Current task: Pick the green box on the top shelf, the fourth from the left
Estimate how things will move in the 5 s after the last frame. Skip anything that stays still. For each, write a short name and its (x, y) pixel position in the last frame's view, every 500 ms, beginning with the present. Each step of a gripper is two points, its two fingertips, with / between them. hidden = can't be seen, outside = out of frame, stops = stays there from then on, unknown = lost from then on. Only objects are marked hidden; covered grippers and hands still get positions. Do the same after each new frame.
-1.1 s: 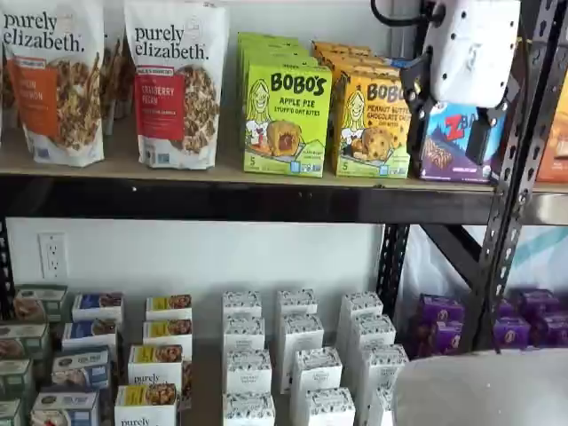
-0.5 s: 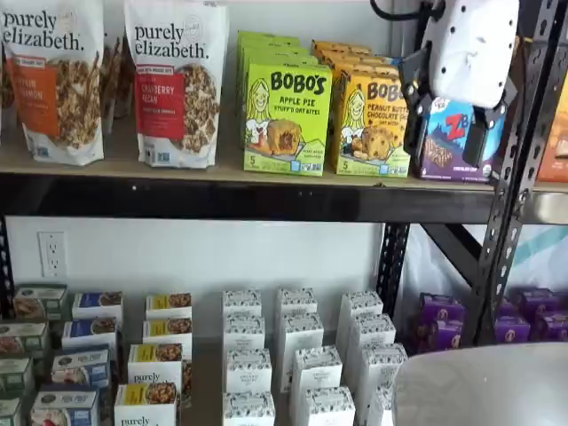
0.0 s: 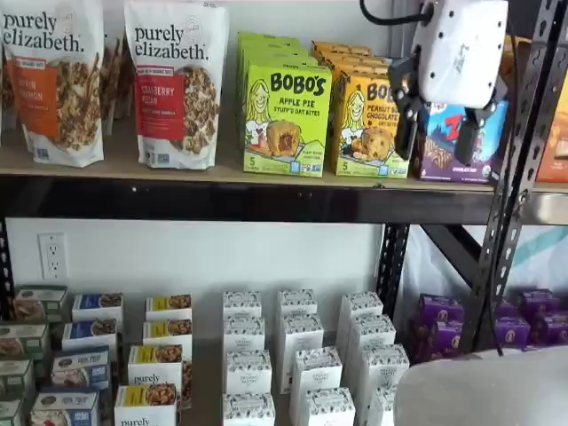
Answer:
white robot gripper with black fingers: (403, 158)/(463, 164) (381, 148)/(441, 153) (364, 138)/(422, 146) (357, 135)/(414, 140) (354, 133)/(411, 138) (352, 130)/(409, 136) (350, 128)/(406, 134) (343, 127)/(399, 132) (332, 124)/(388, 128) (327, 116)/(382, 121) (319, 111)/(374, 117)

